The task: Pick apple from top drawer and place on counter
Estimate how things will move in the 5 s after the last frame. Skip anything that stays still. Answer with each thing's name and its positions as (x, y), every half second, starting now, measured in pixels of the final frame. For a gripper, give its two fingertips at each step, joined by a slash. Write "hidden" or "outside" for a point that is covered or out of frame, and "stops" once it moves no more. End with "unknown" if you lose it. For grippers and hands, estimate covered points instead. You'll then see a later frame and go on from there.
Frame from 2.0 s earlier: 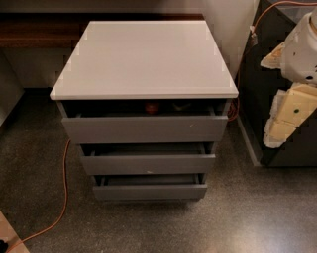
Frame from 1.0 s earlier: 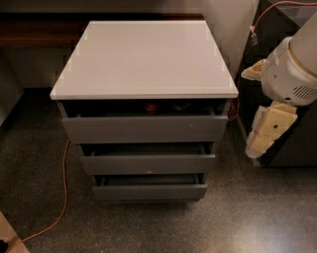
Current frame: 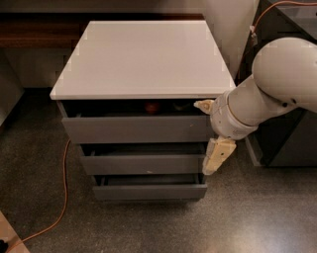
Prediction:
robot gripper: (195, 104)/(207, 172) (193, 105)/(205, 173) (187, 111)/(200, 176) (184, 116)/(196, 177) (184, 114)/(195, 173) (184, 113)/(194, 168) (184, 111)/(194, 164) (183, 110)/(192, 163) (182, 111)/(191, 163) (180, 110)/(189, 161) (178, 111)/(186, 157)

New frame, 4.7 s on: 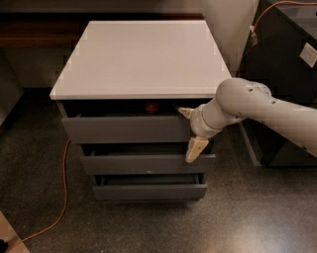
robot gripper: (179, 110)/(189, 161) (178, 111)/(185, 154) (178, 113)/(182, 148) (177, 115)/(179, 141) (177, 118)/(179, 136) (177, 120)/(179, 133) (177, 120)/(179, 133) (177, 120)/(179, 133) (176, 120)/(178, 133) (176, 120)/(179, 138) (176, 120)/(182, 153)

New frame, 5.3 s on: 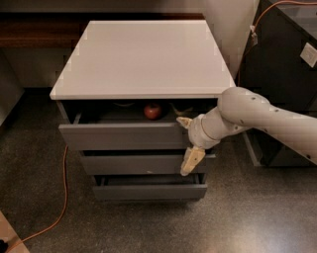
red apple: (153, 111) (153, 111) (153, 111) (153, 111) (153, 111) (153, 111) (153, 111) (153, 112) (152, 113) (151, 121) (150, 125)
gray drawer: (145, 126) (145, 126) (145, 126) (145, 126) (145, 126) (145, 126) (145, 126) (145, 126) (145, 128) (144, 134) (144, 137)
white paper bowl: (124, 96) (124, 96) (124, 96) (124, 96) (124, 96) (124, 96) (124, 96) (124, 96) (124, 97) (123, 104) (123, 107)
green and yellow sponge: (181, 105) (181, 105) (181, 105) (181, 105) (181, 105) (181, 105) (181, 105) (181, 105) (181, 107) (181, 114) (181, 117)
robot gripper: (177, 119)/(184, 173) (178, 128)/(181, 190) (179, 126)/(177, 188) (178, 120)/(171, 175) (177, 115)/(168, 167) (177, 114)/(168, 163) (177, 114)/(169, 160) (176, 115)/(168, 155) (173, 120)/(167, 146) (170, 134)/(168, 148) (169, 139)/(167, 153)

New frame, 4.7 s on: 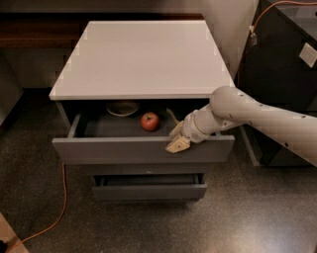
red apple: (150, 122) (150, 127) (151, 132) (149, 136) (144, 137) (143, 141) stops
gray drawer: (144, 134) (144, 138) (144, 140) (144, 142) (144, 143) (144, 146) stops
white paper bowl: (123, 105) (122, 108) (122, 112) (122, 114) (121, 115) (121, 117) stops
green and yellow sponge: (181, 115) (181, 118) (182, 122) (182, 124) (182, 125) (183, 128) stops
robot gripper: (170, 135)/(167, 149) (169, 141)/(167, 154) (169, 145)/(166, 159) (168, 147)/(166, 161) (166, 149)/(165, 162) (161, 154)/(160, 169) (161, 139)/(161, 177) (163, 120)/(163, 179) (161, 111)/(163, 168) (164, 111)/(159, 163) (167, 110)/(155, 158)

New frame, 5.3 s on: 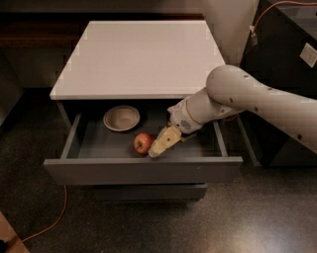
red apple: (144, 143) (144, 143) (143, 143) (143, 143) (143, 143) (143, 143) (142, 138) (143, 133) (147, 125) (147, 119) (146, 113)
robot gripper: (168, 110)/(152, 154) (165, 112)/(147, 153) (162, 115)/(142, 152) (158, 117)/(138, 151) (155, 119)/(135, 151) (153, 120)/(134, 151) (146, 130)/(136, 147) (147, 124)/(138, 142) (150, 116)/(142, 135) (150, 109)/(142, 131) (148, 103)/(141, 126)

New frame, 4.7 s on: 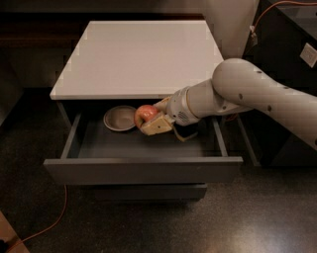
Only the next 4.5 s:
red apple: (147, 117) (145, 111) (143, 104) (142, 93) (142, 81) (143, 72) (146, 66) (147, 64) (148, 63) (145, 60)
robot gripper: (150, 107)/(143, 130) (147, 101)/(140, 124) (145, 95)/(138, 117) (145, 84)/(138, 104) (145, 73)/(137, 92) (146, 64)/(139, 83) (148, 59)/(141, 77) (150, 57)/(142, 75) (150, 56)/(142, 74) (159, 51)/(140, 81)

